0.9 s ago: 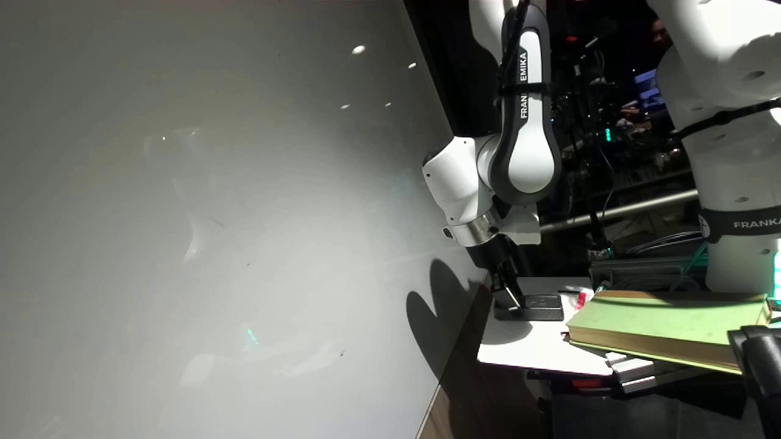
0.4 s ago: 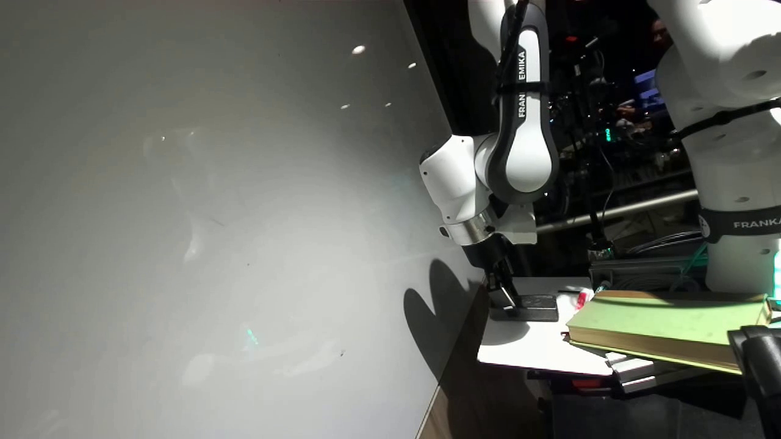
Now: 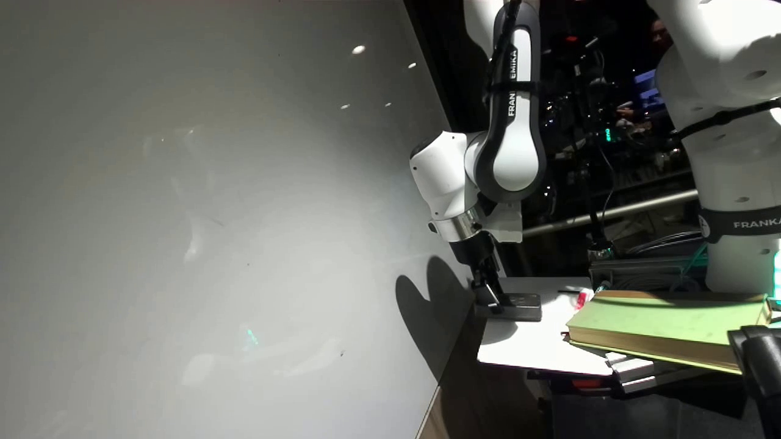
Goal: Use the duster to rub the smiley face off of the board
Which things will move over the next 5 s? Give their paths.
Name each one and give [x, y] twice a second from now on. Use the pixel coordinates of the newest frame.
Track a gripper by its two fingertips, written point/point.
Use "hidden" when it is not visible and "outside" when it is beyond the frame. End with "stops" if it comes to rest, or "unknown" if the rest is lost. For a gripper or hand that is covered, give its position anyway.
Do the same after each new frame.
gripper: [498, 295]/[498, 311] [488, 296]/[488, 311] [490, 291]/[488, 314] [491, 293]/[489, 309] [498, 293]/[496, 309] [503, 292]/[502, 308] [494, 292]/[494, 308] [494, 291]/[495, 308] [495, 284]/[496, 312] [501, 268]/[500, 294] [495, 215]/[494, 235]

